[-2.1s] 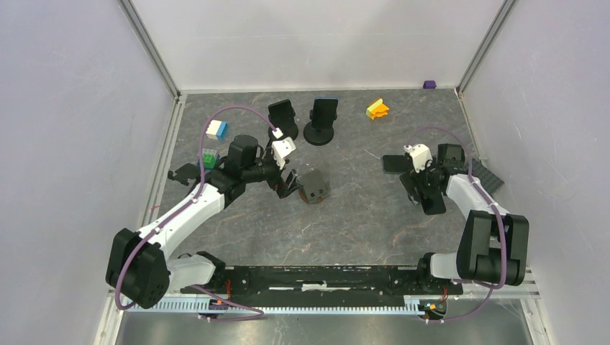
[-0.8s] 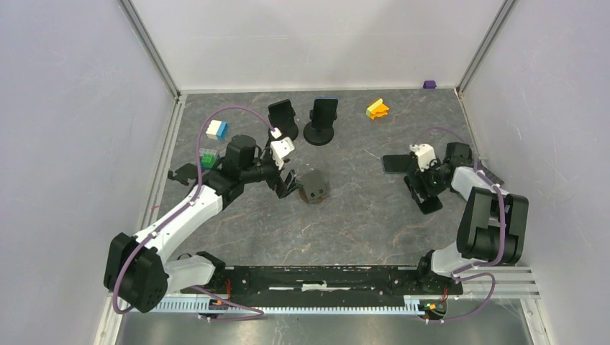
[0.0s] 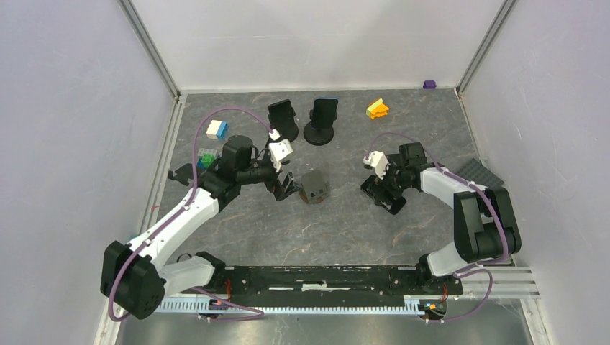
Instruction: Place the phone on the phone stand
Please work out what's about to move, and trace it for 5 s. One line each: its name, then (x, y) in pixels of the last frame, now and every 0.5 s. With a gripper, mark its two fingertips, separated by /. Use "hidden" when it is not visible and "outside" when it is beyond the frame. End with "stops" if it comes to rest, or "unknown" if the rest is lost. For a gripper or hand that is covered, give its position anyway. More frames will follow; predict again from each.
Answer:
black phone: (383, 194) (383, 194) (383, 194) (383, 195) (386, 197) (387, 198) (385, 196) (384, 196) (383, 197) (378, 196) (361, 187)
left gripper: (281, 200)/(297, 183) (281, 200)/(298, 184) (282, 201)/(299, 185) (290, 203)/(310, 191) (318, 195)/(340, 187) (339, 182)/(358, 179) (355, 185)/(368, 180) (364, 189)/(373, 182) (366, 190)/(373, 184) (362, 188)/(369, 184) (347, 182)/(354, 178)
right gripper: (377, 200)/(391, 190) (378, 200)/(391, 190) (378, 201)/(392, 191) (379, 202)/(392, 192) (381, 203)/(395, 193) (382, 204)/(395, 193) (382, 203)/(396, 193) (381, 203)/(396, 193) (382, 203)/(397, 194) (383, 202)/(398, 197) (381, 199)/(396, 205)

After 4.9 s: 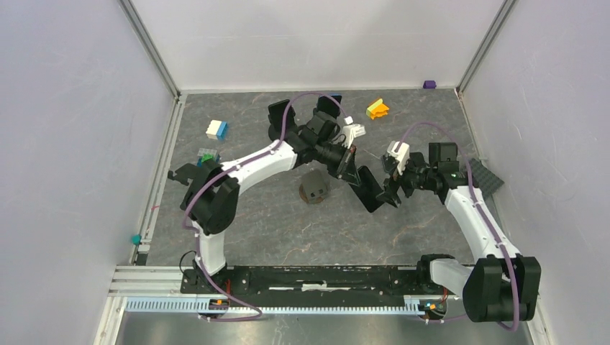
black phone: (368, 189) (333, 181) (312, 174) stops
left gripper: (354, 184)/(360, 180) (322, 175)/(329, 171) (301, 166)/(309, 162) (302, 168)/(310, 163) (304, 169)/(311, 164) (303, 171)/(311, 166) (303, 172)/(311, 168) (303, 173)/(312, 168) (301, 173)/(314, 166) (300, 166)/(317, 157) (298, 165)/(316, 152)

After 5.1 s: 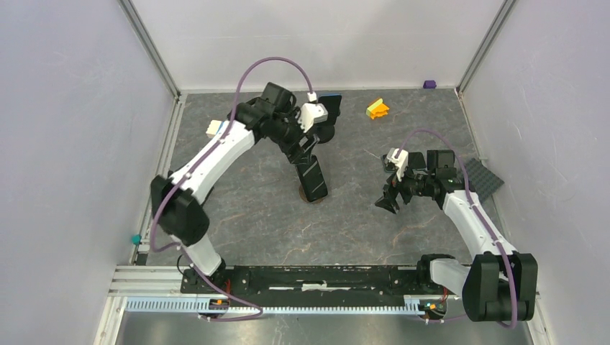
black phone: (311, 178) (311, 178) (311, 178) (310, 178) (305, 176) (296, 170) (291, 166) stops
phone stand with round wooden base: (314, 187) (314, 187) (314, 187) (313, 187) (309, 185) (300, 180) (295, 176) stops
left gripper: (297, 165)/(315, 152) (265, 196)/(283, 180) (251, 193)/(267, 174) (249, 193)/(265, 173) (246, 195)/(262, 174) (241, 195)/(257, 172) (231, 193)/(249, 168) (208, 196)/(226, 168) (185, 192)/(199, 169) (186, 184)/(196, 162) (187, 185)/(196, 164)
right gripper: (376, 204)/(396, 213) (357, 205)/(376, 212) (337, 200)/(354, 208) (328, 199)/(344, 206) (320, 199)/(337, 204) (310, 194)/(327, 200) (303, 193)/(320, 199) (315, 193)/(333, 203) (321, 203)/(342, 212) stops

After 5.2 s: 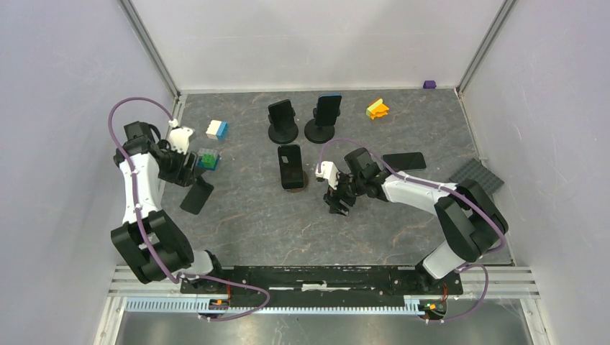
black folding phone stand: (192, 188) (229, 202) (275, 219) (324, 212) (349, 196) (353, 189) (356, 187) (357, 186) (357, 185) (356, 184) (352, 183)
left gripper: (187, 185)/(196, 165) (211, 207)/(225, 188) (257, 223)/(271, 209) (312, 213)/(327, 203) (345, 197)/(360, 188) (351, 189)/(364, 178) (351, 184)/(363, 171) (348, 181)/(360, 167) (344, 177)/(355, 163) stops
right gripper: (326, 205)/(346, 213) (334, 194)/(353, 202) (354, 181)/(373, 190) (377, 173)/(395, 184) (384, 181)/(402, 192) (377, 187)/(393, 200) (367, 184)/(377, 200) (363, 180)/(372, 196) (361, 177)/(370, 191) (358, 176)/(367, 189) (357, 179)/(366, 191)

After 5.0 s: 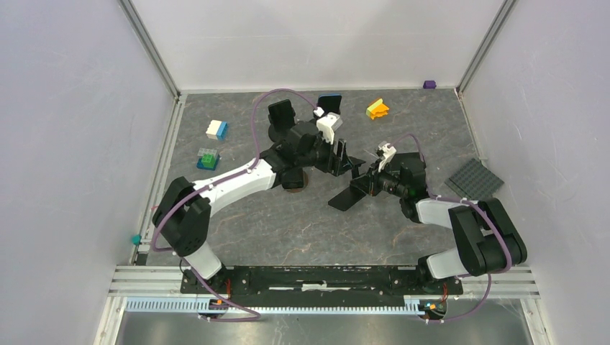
black folding phone stand: (352, 183) (353, 181) (354, 179) (354, 179) (354, 179) (355, 161) (348, 163) (344, 168) (342, 177) stops
left gripper: (341, 174)/(353, 161) (345, 179)/(355, 163) (349, 183)/(358, 165) (350, 184)/(359, 165) (350, 184)/(362, 165) (343, 194)/(359, 185) (331, 179)/(348, 168) (323, 170)/(341, 158) stops
right gripper: (356, 179)/(366, 191) (357, 179)/(366, 191) (358, 179)/(367, 191) (358, 179)/(367, 191) (358, 179)/(367, 191) (360, 160)/(367, 171) (352, 160)/(359, 171) (348, 165)/(354, 174) (349, 174)/(357, 184) (352, 177)/(361, 190) (354, 179)/(365, 195)

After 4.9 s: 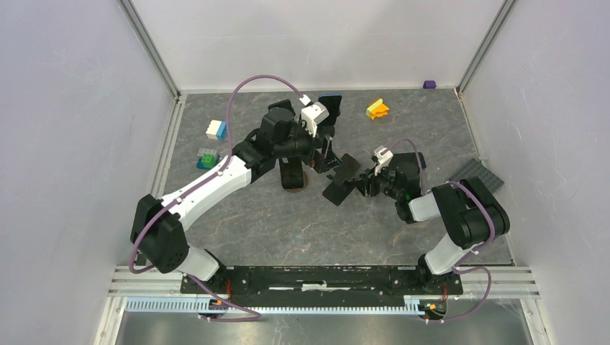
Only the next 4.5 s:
black folding phone stand: (341, 179) (340, 175) (340, 165) (340, 162) (340, 160) (340, 160) (340, 160) (339, 161) (341, 162) (347, 173)
left gripper: (321, 172)/(340, 162) (321, 175)/(341, 165) (325, 180)/(343, 169) (332, 179)/(350, 165) (332, 175)/(350, 163) (332, 181)/(350, 167) (331, 186)/(349, 170) (330, 174)/(347, 159) (330, 175)/(347, 159) (336, 195)/(353, 185)
right gripper: (355, 179)/(365, 195) (353, 175)/(364, 191) (353, 165)/(361, 180) (353, 165)/(362, 180) (354, 165)/(362, 180) (353, 164)/(362, 180) (354, 164)/(363, 179) (360, 162)/(369, 176) (376, 166)/(386, 180) (388, 159)/(397, 175)

